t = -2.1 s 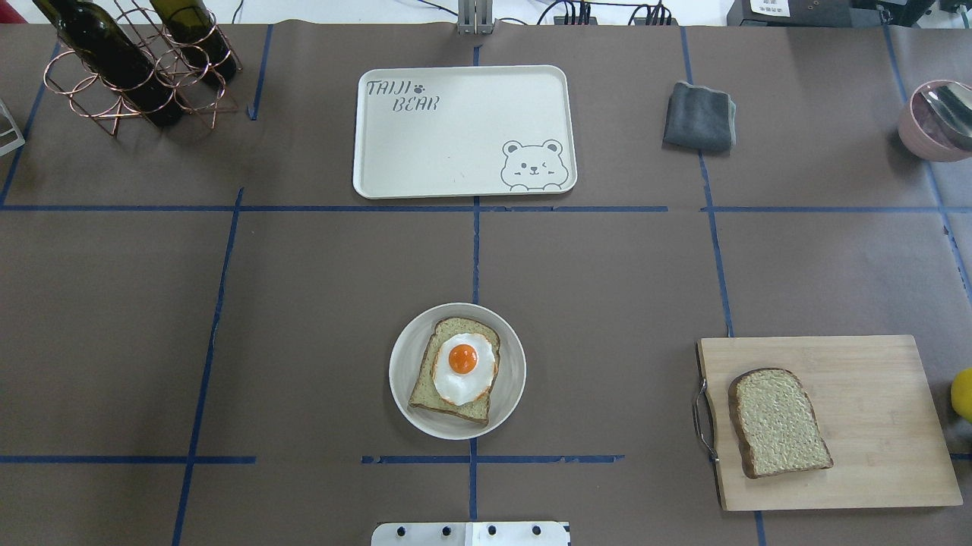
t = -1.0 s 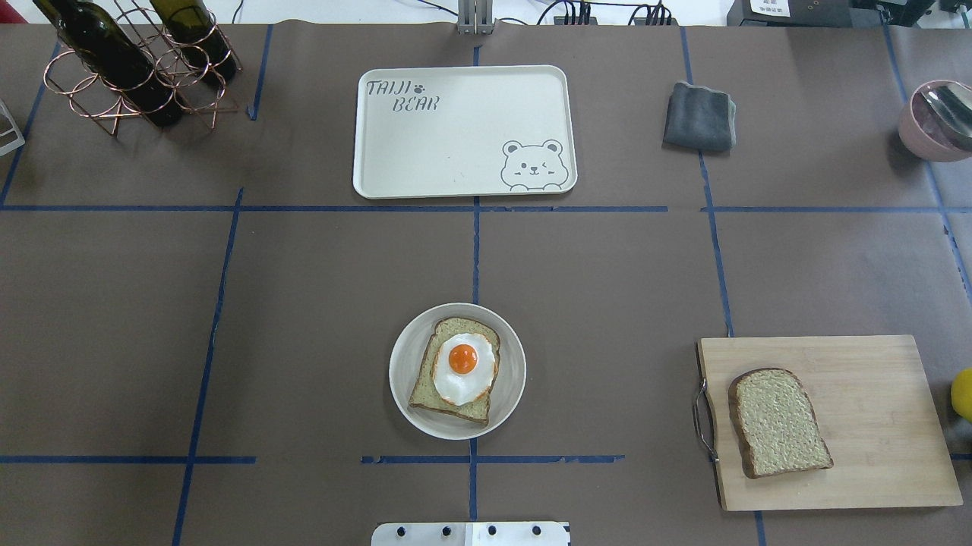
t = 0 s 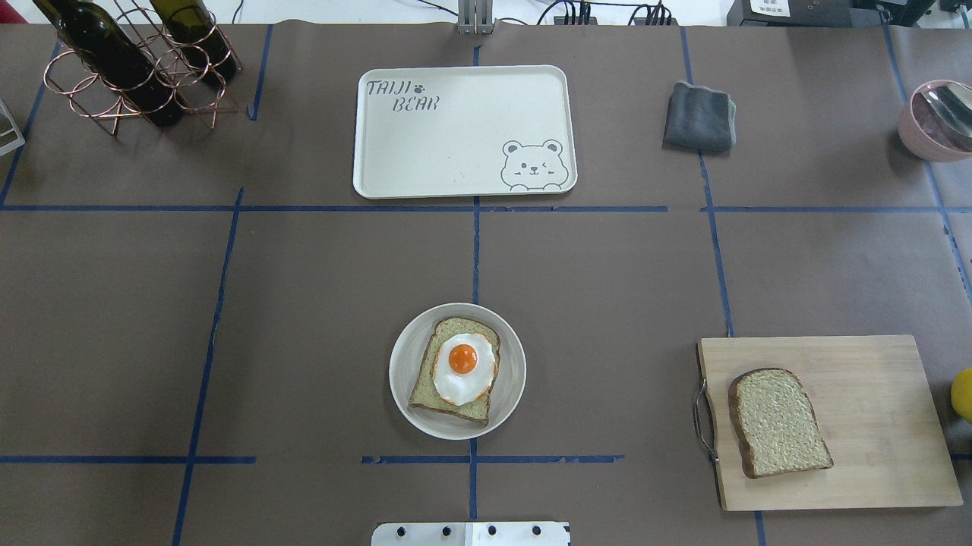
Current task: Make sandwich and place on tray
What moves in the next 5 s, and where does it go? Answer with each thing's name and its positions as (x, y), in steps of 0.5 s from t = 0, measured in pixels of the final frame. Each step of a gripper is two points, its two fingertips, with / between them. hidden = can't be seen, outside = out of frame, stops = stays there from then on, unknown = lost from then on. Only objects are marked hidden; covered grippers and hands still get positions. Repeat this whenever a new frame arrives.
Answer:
plain bread slice: (778, 423) (778, 423) (778, 423) (778, 423) (778, 423) (778, 423) (778, 423) (778, 424) (777, 423) (776, 421) (749, 408)
robot's right gripper: outside (861, 304)/(907, 293) (807, 371)/(856, 360) (790, 406)/(834, 396) (796, 411)/(832, 402) (798, 415)/(828, 408) (797, 420)/(817, 415) (802, 417)/(809, 416) (802, 418)/(806, 417) (810, 411)/(812, 410) (793, 401)/(795, 400)

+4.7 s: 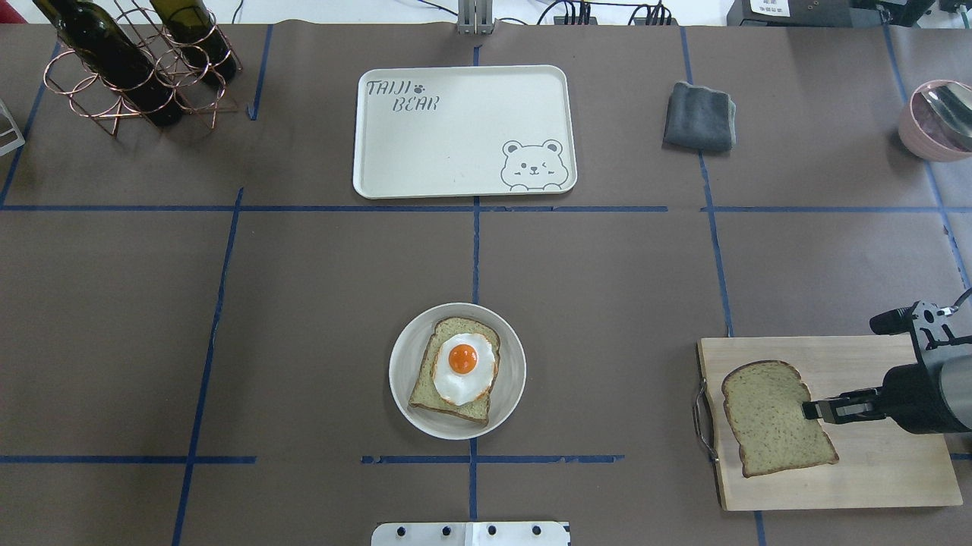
plain bread slice: (776, 420) (733, 401) (622, 379) (503, 357) (462, 370) (455, 367) stops
robot's right gripper: (810, 409)/(812, 408) (768, 392)/(770, 391) (659, 349)/(661, 349) (534, 356)/(537, 356) (489, 372)/(492, 373) (488, 368)/(490, 368) (484, 362)/(487, 363) (475, 352)/(505, 358) (513, 328)/(573, 333) (637, 283)/(695, 271) (874, 261)/(924, 232)

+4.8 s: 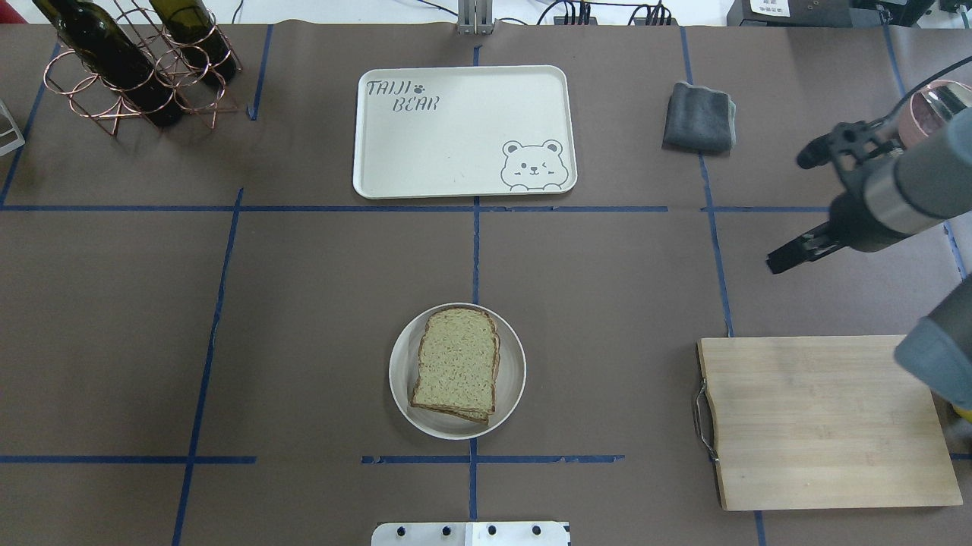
plain bread slice: (457, 362) (457, 362) (457, 362) (457, 362) (457, 362) (457, 362) (457, 362) (457, 362) (459, 361) (461, 358) (463, 331)
round white plate: (457, 372) (457, 372) (457, 372) (457, 372) (457, 372) (457, 372) (457, 372) (458, 372) (460, 371) (462, 369) (462, 343)
bread slice with egg topping: (456, 372) (456, 372) (456, 372) (456, 372) (456, 372) (456, 372) (456, 372) (457, 372) (458, 370) (460, 367) (460, 340)
robot's left gripper: outside outside outside (102, 237)/(142, 241) (253, 297)/(301, 289) (344, 330)/(398, 319) (372, 347)/(413, 340) (390, 361)/(413, 358) (398, 366)/(408, 365) (401, 366)/(403, 366) (401, 345)/(403, 345)
robot's right gripper: (783, 263)/(836, 239) outside outside stops

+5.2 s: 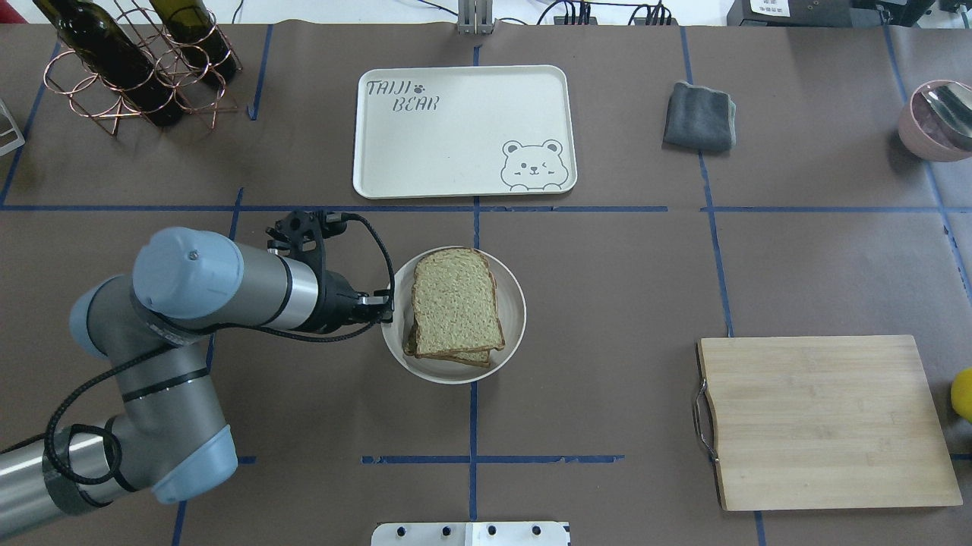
plain bread slice: (456, 303) (439, 217) (451, 172) (465, 132) (473, 110) stops
round white plate: (454, 315) (433, 229) (442, 183) (455, 141) (460, 117) (455, 119) stops
bread slice with egg topping: (451, 312) (430, 226) (439, 181) (452, 141) (457, 119) stops
robot's left gripper: (389, 315)/(391, 314) (365, 226)/(367, 225) (382, 155)/(384, 155) (401, 120)/(403, 119) (403, 117)/(405, 117) (399, 116)/(401, 116) (393, 113)/(404, 110) (381, 105)/(426, 96) (367, 103)/(417, 96) (271, 125)/(321, 130) (115, 97)/(172, 117)

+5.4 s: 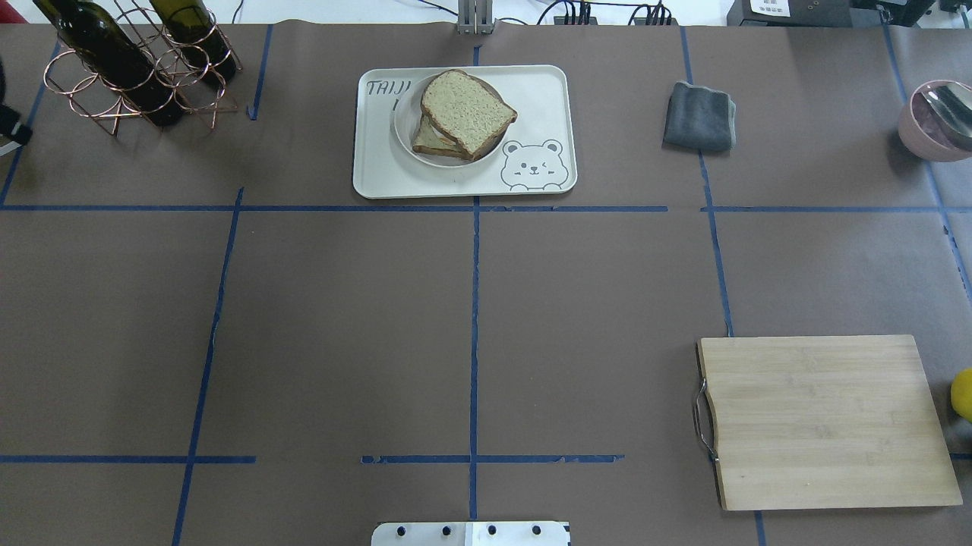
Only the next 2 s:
robot's left gripper: outside/(22, 144) outside outside outside outside

